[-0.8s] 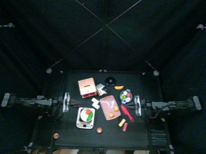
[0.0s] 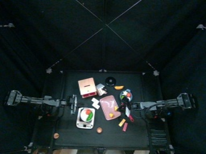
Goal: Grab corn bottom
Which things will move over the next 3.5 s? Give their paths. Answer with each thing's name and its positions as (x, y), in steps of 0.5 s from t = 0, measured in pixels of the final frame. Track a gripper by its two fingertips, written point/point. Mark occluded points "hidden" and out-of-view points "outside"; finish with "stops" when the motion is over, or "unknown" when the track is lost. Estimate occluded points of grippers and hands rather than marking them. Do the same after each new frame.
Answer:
yellow corn bottom piece: (116, 109) (116, 109) (116, 108) hidden (115, 105) (114, 105) (114, 104) hidden
left gripper: (84, 104)/(84, 105) (86, 106)/(86, 107) (88, 108)/(88, 109) stops
right gripper: (117, 109)/(117, 110) (115, 104)/(116, 110) (113, 100)/(115, 110) (112, 100)/(116, 109) (112, 101)/(116, 109) (111, 101)/(115, 109) (111, 101)/(114, 108) (110, 100)/(113, 108)

